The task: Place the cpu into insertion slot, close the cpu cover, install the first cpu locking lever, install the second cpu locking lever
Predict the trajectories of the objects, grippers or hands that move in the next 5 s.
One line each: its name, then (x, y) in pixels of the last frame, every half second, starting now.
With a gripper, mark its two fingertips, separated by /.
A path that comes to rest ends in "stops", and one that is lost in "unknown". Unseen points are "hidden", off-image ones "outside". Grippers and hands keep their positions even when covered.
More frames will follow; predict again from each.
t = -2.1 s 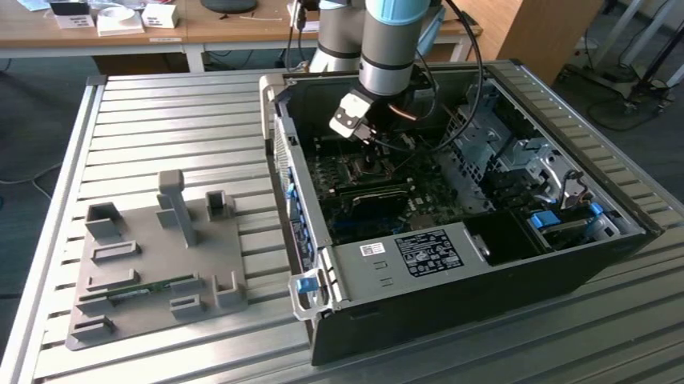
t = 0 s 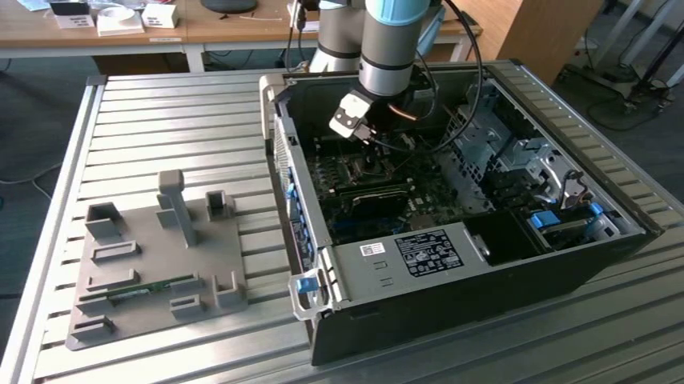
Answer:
gripper: (369, 168)/(369, 167) (369, 166)/(369, 165) (370, 163)/(370, 163) (371, 161)/(370, 160) (371, 160)/(371, 159) (371, 159)/(371, 159) (371, 158)/(371, 158) (372, 155)/(372, 155) (373, 151)/(373, 151) stops

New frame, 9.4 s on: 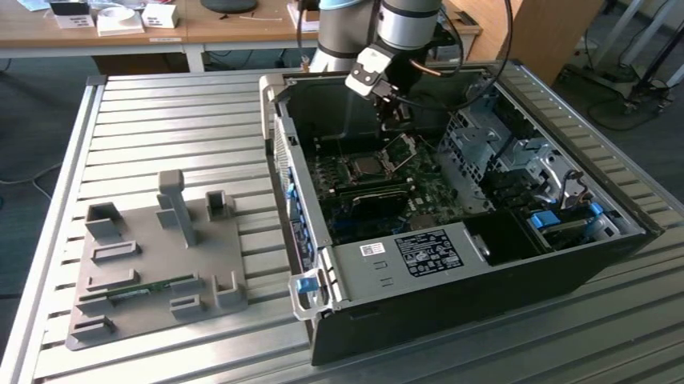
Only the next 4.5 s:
gripper: (383, 140)/(383, 140) (388, 140)/(388, 139) (390, 139)/(390, 139) (391, 139)/(391, 139) (391, 139)/(391, 139) (391, 139)/(391, 139) (394, 139)/(394, 138) stops

